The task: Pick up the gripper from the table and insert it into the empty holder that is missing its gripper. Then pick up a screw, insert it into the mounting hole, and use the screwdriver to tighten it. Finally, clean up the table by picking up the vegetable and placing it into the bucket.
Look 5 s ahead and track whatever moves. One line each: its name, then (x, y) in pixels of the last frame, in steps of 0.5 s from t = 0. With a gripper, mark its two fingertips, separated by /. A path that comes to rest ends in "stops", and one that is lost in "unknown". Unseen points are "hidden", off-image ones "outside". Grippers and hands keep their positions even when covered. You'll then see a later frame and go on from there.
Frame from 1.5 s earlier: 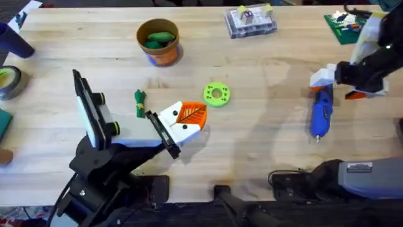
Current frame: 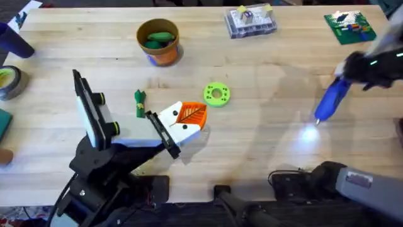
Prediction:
blue electric screwdriver: (339, 88) (344, 53) (288, 28) (240, 14) (202, 12) (174, 17) (161, 29) (158, 38) (157, 45) (156, 50) (155, 49)
right gripper: (334, 77)/(347, 84) (347, 27)/(347, 34) (291, 3)/(284, 5) (239, 0)/(232, 0) (191, 0)/(185, 0) (155, 0)/(148, 0) (137, 0)/(132, 3) (132, 3)/(128, 12) (133, 17)/(128, 26) (132, 25)/(127, 34) (131, 25)/(126, 35)

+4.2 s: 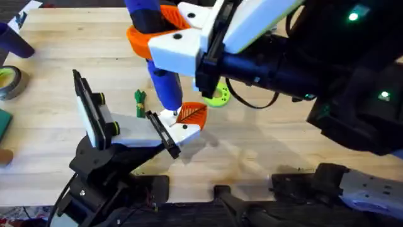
blue electric screwdriver: (156, 49) (156, 50) (154, 49) (153, 46) (154, 42) (156, 40) (156, 42) (155, 45) (155, 48) stops
right gripper: (132, 25)/(127, 33) (131, 25)/(127, 34) (130, 25)/(126, 35) (129, 23)/(124, 33) (128, 19)/(123, 28) (128, 15)/(124, 25) (129, 17)/(124, 26) (129, 19)/(125, 29) (130, 24)/(125, 33) (130, 26)/(126, 35) (130, 27)/(126, 36)

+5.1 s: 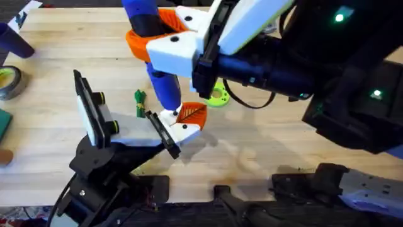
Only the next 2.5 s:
blue electric screwdriver: (154, 50) (157, 37) (160, 23) (187, 21) (237, 52) (265, 77)
right gripper: (130, 27)/(126, 37) (135, 16)/(130, 21) (139, 5)/(134, 6) (170, 0)/(165, 2) (230, 39)/(222, 44) (261, 71)/(252, 80)

